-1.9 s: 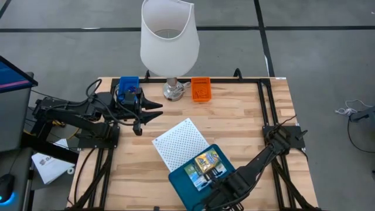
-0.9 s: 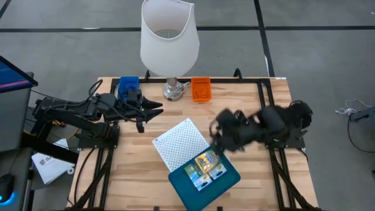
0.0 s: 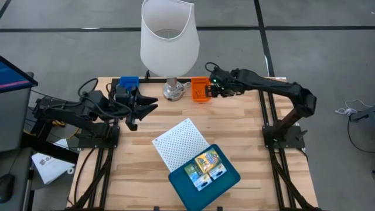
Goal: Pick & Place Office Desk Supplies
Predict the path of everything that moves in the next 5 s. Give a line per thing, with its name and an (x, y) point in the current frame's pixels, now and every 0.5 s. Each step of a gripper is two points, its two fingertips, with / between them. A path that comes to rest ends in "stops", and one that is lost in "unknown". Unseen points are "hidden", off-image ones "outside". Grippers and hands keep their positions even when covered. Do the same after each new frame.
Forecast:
orange plastic basket: (201, 89) (201, 89) (201, 89) (201, 89) (201, 89) (201, 90) (203, 90) (209, 98) (204, 108) (191, 123) (186, 131)
robot's left gripper: (158, 100)/(158, 105) (156, 95)/(156, 100) (155, 90)/(155, 94) (153, 86)/(154, 90) (153, 85)/(153, 89) (152, 85)/(152, 89) (152, 85)/(152, 89) (152, 85)/(153, 89) (152, 88)/(152, 92) (153, 92)/(152, 96) (153, 93)/(151, 98)
robot's right gripper: (214, 94)/(221, 93) (210, 90)/(217, 91) (210, 88)/(216, 89) (207, 90)/(213, 91) (208, 95)/(214, 96) (207, 98)/(211, 98) (210, 96)/(210, 96) (221, 105)/(221, 105) (218, 115)/(218, 115) (205, 129)/(205, 129) (202, 136)/(202, 136)

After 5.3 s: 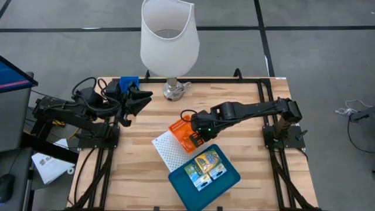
robot's left gripper: (153, 93)/(151, 98) (153, 94)/(151, 99) (153, 94)/(151, 99) (153, 94)/(151, 99) (153, 94)/(151, 99) (153, 94)/(151, 99) (153, 94)/(151, 99) (153, 94)/(151, 99) (153, 94)/(152, 99) (158, 97)/(159, 101) (129, 94)/(133, 93)
robot's right gripper: (203, 137)/(203, 137) (203, 134)/(203, 134) (199, 133)/(199, 133) (200, 134)/(200, 134) (202, 137)/(202, 137) (202, 139)/(202, 138) (201, 139)/(203, 137) (200, 138)/(202, 137) (201, 129)/(203, 128) (213, 109)/(215, 108) (225, 94)/(227, 94)

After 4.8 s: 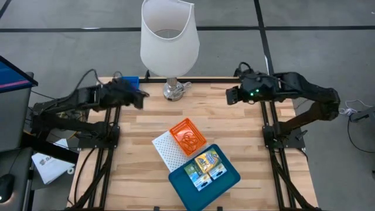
blue plastic basket: (128, 88) (128, 88) (128, 88) (128, 88) (128, 88) (129, 89) (129, 90) (129, 94) (129, 97) (130, 98) (134, 102)
robot's left gripper: (144, 93)/(148, 95) (128, 88)/(133, 87) (134, 90)/(138, 89) (134, 89)/(138, 89) (136, 89)/(139, 89) (137, 88)/(137, 88) (136, 89)/(136, 89) (138, 97)/(138, 97) (138, 99)/(140, 100) (139, 100)/(139, 100) (140, 109)/(140, 109)

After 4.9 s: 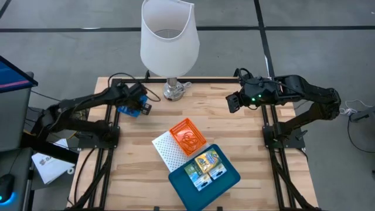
blue plastic basket: (132, 102) (138, 103) (142, 111) (144, 124) (149, 137) (158, 147) (161, 149) (164, 151) (167, 152) stops
robot's left gripper: (141, 106)/(141, 106) (141, 114)/(141, 114) (139, 120)/(139, 120) (136, 133)/(136, 133) (139, 144)/(139, 144) (150, 154)/(150, 154) (155, 161)/(155, 161) (156, 160)/(156, 160) (156, 159)/(156, 159) (159, 156)/(156, 159) (161, 153)/(157, 157)
robot's right gripper: (226, 98)/(228, 97) (226, 98)/(228, 97) (226, 100)/(228, 99) (226, 102)/(228, 101) (225, 103)/(227, 102) (225, 106)/(227, 105) (225, 110)/(227, 108) stops

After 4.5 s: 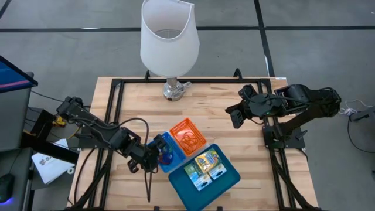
robot's left gripper: (159, 156)/(156, 159) (161, 153)/(157, 157) (160, 153)/(156, 157) (153, 143)/(150, 149) (145, 108)/(146, 113) (145, 111)/(145, 115) (143, 118)/(143, 121) (147, 127)/(147, 128) (149, 129)/(149, 129) stops
robot's right gripper: (226, 110)/(227, 109) (226, 110)/(227, 109) (226, 110)/(227, 109) (226, 110)/(228, 109) (231, 107)/(232, 105) (227, 104)/(229, 103) (222, 109)/(224, 107) (219, 116)/(220, 114) (219, 115)/(220, 114) (223, 102)/(224, 100) (232, 96)/(232, 93)

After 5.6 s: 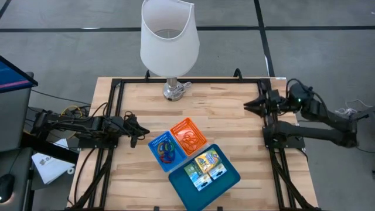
robot's right gripper: (243, 107)/(242, 104) (244, 119)/(243, 117) (239, 125)/(239, 123) (236, 128)/(235, 125) stops

